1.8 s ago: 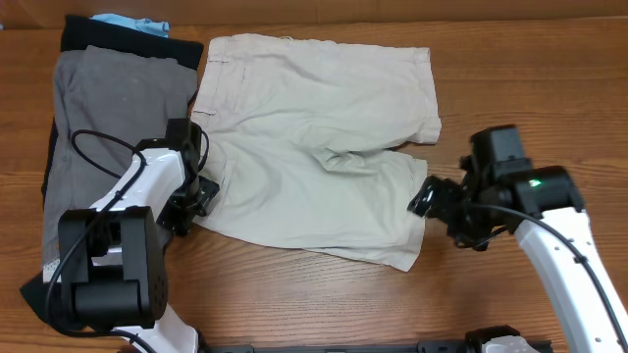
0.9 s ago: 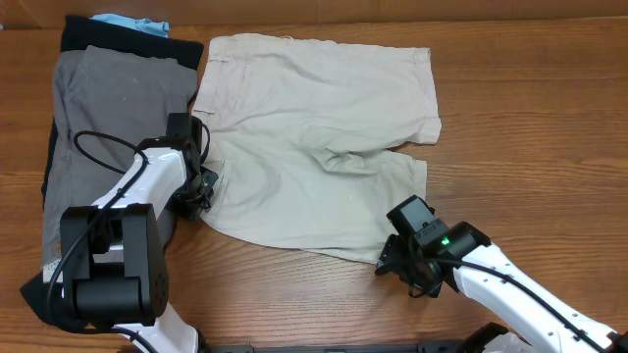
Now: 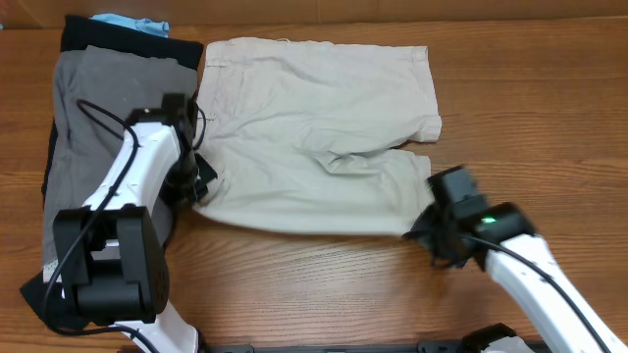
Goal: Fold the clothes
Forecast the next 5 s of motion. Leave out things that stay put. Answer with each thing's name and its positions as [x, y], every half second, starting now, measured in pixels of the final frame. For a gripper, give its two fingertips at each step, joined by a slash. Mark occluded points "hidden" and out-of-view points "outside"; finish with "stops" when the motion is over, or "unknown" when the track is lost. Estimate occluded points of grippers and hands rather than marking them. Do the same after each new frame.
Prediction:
beige shorts: [316, 137] [321, 135] [328, 148] [323, 137] [313, 130] [311, 126] [309, 124] [309, 124] [325, 128] [358, 137] [372, 139]
robot's left gripper: [193, 206]/[193, 205] [186, 172]/[186, 172] [181, 179]/[181, 179] [191, 132]/[191, 132] [194, 95]/[195, 95] [165, 103]/[201, 74] [159, 126]/[204, 105] [163, 136]/[209, 117] [164, 139]/[210, 121] [169, 139]/[215, 121] [192, 120]/[237, 113]
robot's right gripper: [426, 243]/[426, 243] [482, 198]/[482, 199] [488, 181]/[488, 181] [460, 110]/[461, 110] [443, 89]/[444, 89] [434, 78]/[469, 95] [425, 112]/[464, 128] [399, 139]/[430, 150] [429, 156]/[429, 156] [480, 165]/[491, 172] [478, 117]/[519, 141]

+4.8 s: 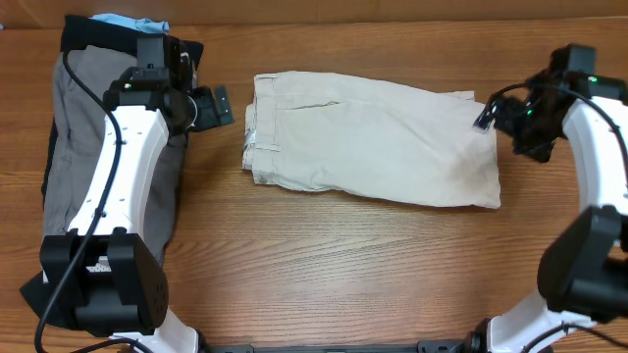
beige shorts: [372, 139] [372, 139] [371, 140] [365, 141] [336, 143] [310, 143] [330, 145] [354, 153] [360, 155] stops
robot's left gripper: [183, 123]/[229, 110] [216, 126]/[256, 128] [241, 133]/[278, 138] [267, 144]/[268, 144] [233, 138]/[235, 138] [217, 101]/[219, 101] [283, 101]/[285, 102] [344, 109]/[347, 111] [368, 118]/[382, 122] [381, 112]/[411, 120] [276, 58]/[323, 59]
robot's right gripper: [477, 122]/[517, 146] [464, 118]/[506, 139] [460, 122]/[502, 142] [459, 122]/[500, 143] [436, 141]/[436, 141] [417, 182]/[417, 182] [414, 183]/[414, 183] [413, 183]/[413, 183] [413, 183]/[413, 183] [457, 132]/[469, 145] [399, 150]/[434, 166]

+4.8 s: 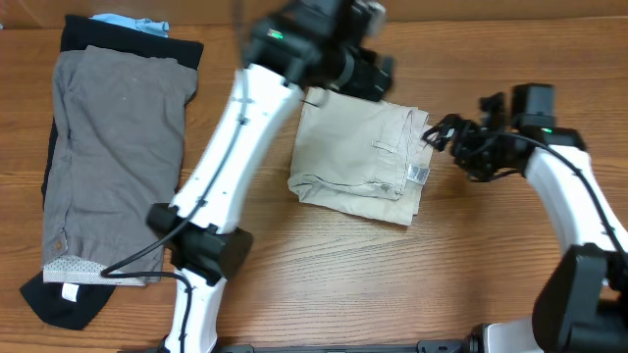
beige shorts: [359, 155] [359, 155] [359, 155] [398, 125] [436, 94] [498, 79] [509, 67] stops
robot's left gripper: [337, 71]/[382, 79] [235, 68]/[281, 65] [231, 70]/[278, 67] [241, 73]/[285, 72] [250, 78]/[294, 77] [251, 76]/[295, 75] [252, 72]/[295, 71] [250, 71]/[302, 70] stops
robot's right gripper: [421, 139]/[453, 160] [396, 154]/[433, 169] [392, 150]/[421, 165] [394, 154]/[395, 155] [439, 97]/[440, 98] [568, 97]/[568, 98] [536, 86]/[536, 87] [580, 62]/[573, 101] outside outside [606, 69]/outside

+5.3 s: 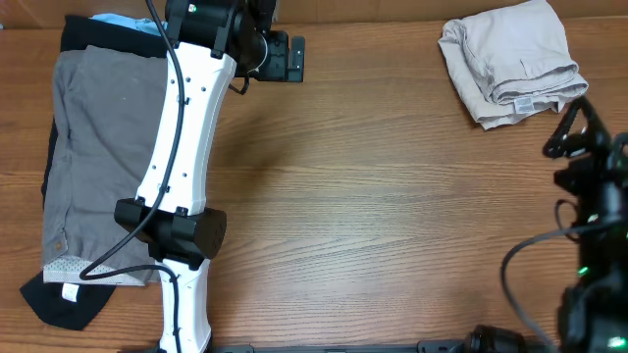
robot's left gripper: [246, 70]/[299, 70] [246, 70]/[299, 69] [246, 70]/[299, 70] [246, 70]/[299, 70] [250, 49]/[303, 50] [235, 68]/[287, 69] [167, 170]/[217, 161] [156, 199]/[206, 191] [161, 213]/[208, 204] stops
robot's right gripper: [576, 104]/[619, 136] [510, 174]/[550, 190] [480, 192]/[516, 204] stops

